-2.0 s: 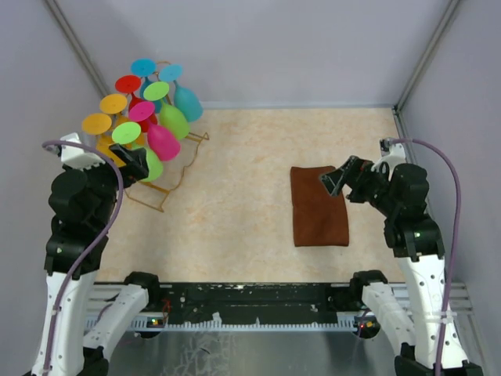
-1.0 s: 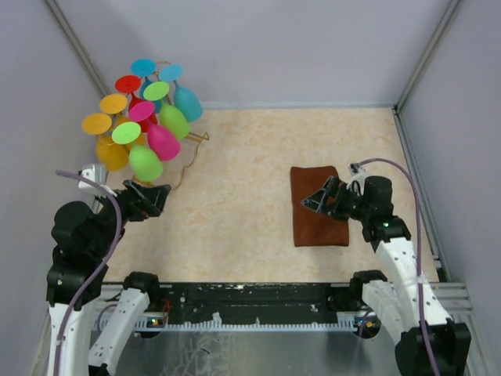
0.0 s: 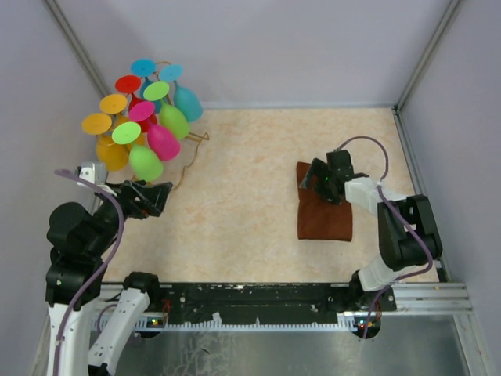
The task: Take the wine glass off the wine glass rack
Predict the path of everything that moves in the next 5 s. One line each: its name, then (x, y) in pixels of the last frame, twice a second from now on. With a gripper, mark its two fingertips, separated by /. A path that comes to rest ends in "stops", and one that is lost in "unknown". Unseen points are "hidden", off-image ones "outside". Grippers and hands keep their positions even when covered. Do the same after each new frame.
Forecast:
brown cloth: (325, 201) (350, 206) (355, 207) stops
robot's left gripper: (145, 180)/(170, 182) (147, 181)/(172, 182) (139, 181)/(165, 177) (129, 157)/(155, 146) (106, 146)/(133, 131) (102, 137)/(127, 124) (96, 134)/(115, 123) (107, 136)/(118, 128) (110, 136)/(118, 130) (114, 135)/(118, 131) (116, 135)/(117, 134)
robot's right gripper: (303, 187)/(324, 198) (336, 187)/(356, 203) (321, 180)/(340, 189) (314, 188)/(330, 188) (313, 191)/(330, 192) stops

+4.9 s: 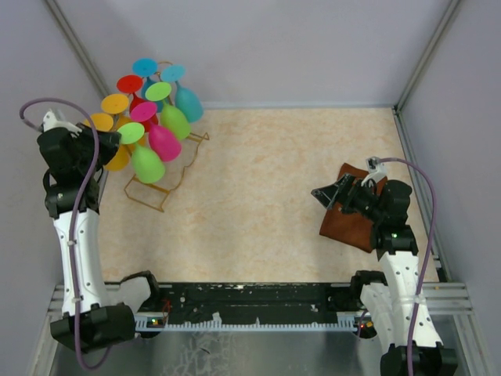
green wine glass: (142, 154) (142, 154) (142, 154) (140, 156) (152, 164) (173, 183) (201, 204) (217, 210) (230, 216) (243, 215) (253, 201)
robot's left gripper: (116, 135)/(117, 134) (117, 134)/(117, 133) (120, 135)/(121, 135) (124, 135)/(124, 135) (135, 139)/(135, 139) (162, 166)/(162, 166) (192, 189)/(192, 189) (213, 200)/(213, 200) (226, 205)/(226, 205) (237, 209)/(237, 209) (241, 217)/(246, 226)
robot's right gripper: (313, 190)/(331, 193) (314, 190)/(331, 193) (314, 190)/(331, 193) (314, 190)/(332, 193) (314, 190)/(332, 193) (312, 188)/(328, 190) (294, 200)/(302, 194) (267, 222)/(271, 210) (242, 221)/(247, 212) (243, 216)/(243, 216) (258, 203)/(258, 203)

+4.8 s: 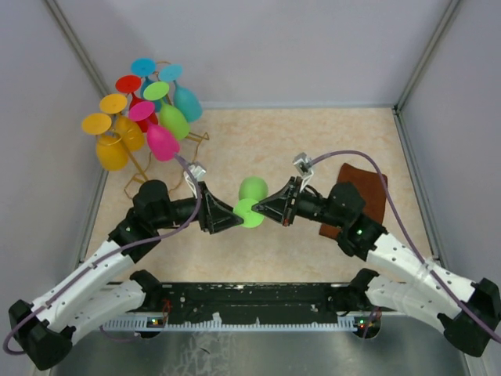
green wine glass: (251, 202) (257, 198) (251, 202) (244, 207) (237, 216) (248, 218) (256, 209) (260, 206) (263, 211) (266, 214) (278, 198)
robot's left gripper: (238, 212)/(243, 220) (255, 223)/(258, 231) (259, 223)/(259, 223) (249, 233)/(249, 233) (237, 251)/(237, 251) (240, 260)/(240, 260) (248, 245)/(248, 245) (255, 241)/(255, 241) (250, 248)/(250, 248) (246, 248)/(246, 248) (243, 222)/(245, 252)
robot's right gripper: (253, 206)/(253, 206) (260, 205)/(260, 205) (260, 209)/(260, 209) (270, 213)/(282, 199) (292, 207)/(313, 201) (290, 209)/(310, 206) (294, 150)/(310, 153) (272, 173)/(276, 170) (261, 197)/(263, 193) (263, 200)/(263, 200) (268, 191)/(268, 191)

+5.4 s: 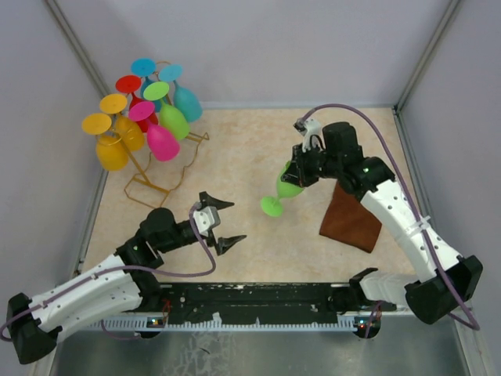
brown cloth: (355, 207) (355, 207) (355, 207) (355, 207) (355, 207) (355, 207) (355, 207) (357, 207) (363, 206) stops
green wine glass: (287, 187) (288, 183) (289, 179) (286, 178) stops
robot's left gripper: (235, 205)/(246, 235) (220, 194)/(240, 212) (213, 194)/(234, 210) (211, 194)/(233, 209) (208, 195)/(230, 208) (208, 193)/(231, 207) (210, 192)/(232, 206) (210, 191)/(233, 204) (209, 188)/(232, 202) (206, 174)/(231, 186) (194, 118)/(224, 122)
robot's right gripper: (282, 178)/(282, 178) (296, 173)/(297, 173) (284, 171)/(284, 170) (272, 172)/(272, 172) (267, 175)/(272, 172) (266, 164)/(286, 154) (300, 169)/(331, 165) (319, 203)/(340, 218) (328, 207)/(348, 225) (337, 199)/(357, 215) (323, 187)/(341, 194)

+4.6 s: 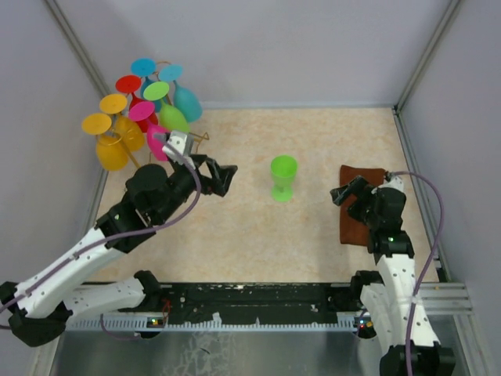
robot's left gripper: (207, 156)/(235, 166) (175, 108)/(204, 108) (122, 99)/(152, 91) (110, 110)/(134, 99) (119, 111)/(136, 101) (124, 113)/(138, 105) (127, 115)/(140, 108) (131, 116)/(141, 110) (134, 114)/(142, 110) stops
robot's right gripper: (333, 191)/(353, 204) (319, 186)/(337, 190) (316, 188)/(333, 190) (317, 188)/(335, 191) (317, 190)/(335, 194) (317, 192)/(335, 197) stops

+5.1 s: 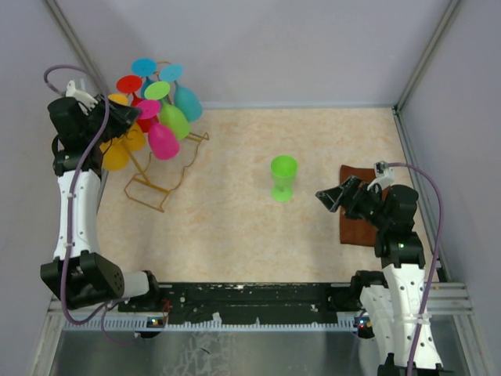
pink wine glass: (158, 131) (156, 129) (151, 126) (150, 126) (156, 129) (159, 130) (169, 134) (205, 150) (233, 178) (250, 198) (258, 202)
robot's left gripper: (135, 112)/(138, 109) (136, 111)/(137, 109) (135, 106)/(135, 106) (139, 107)/(139, 107) (144, 110)/(144, 110) (147, 111)/(147, 111) (160, 117)/(160, 117) (203, 137)/(203, 137) (229, 178)/(229, 178) (249, 194)/(249, 194) (254, 196)/(254, 196)
robot's right gripper: (318, 193)/(336, 198) (318, 193)/(337, 198) (318, 193)/(337, 198) (318, 193)/(337, 198) (318, 192)/(337, 198) (318, 192)/(337, 198) (319, 191)/(337, 196) (318, 185)/(335, 187) (310, 188)/(319, 185) (274, 206)/(279, 201) (265, 207)/(266, 206)

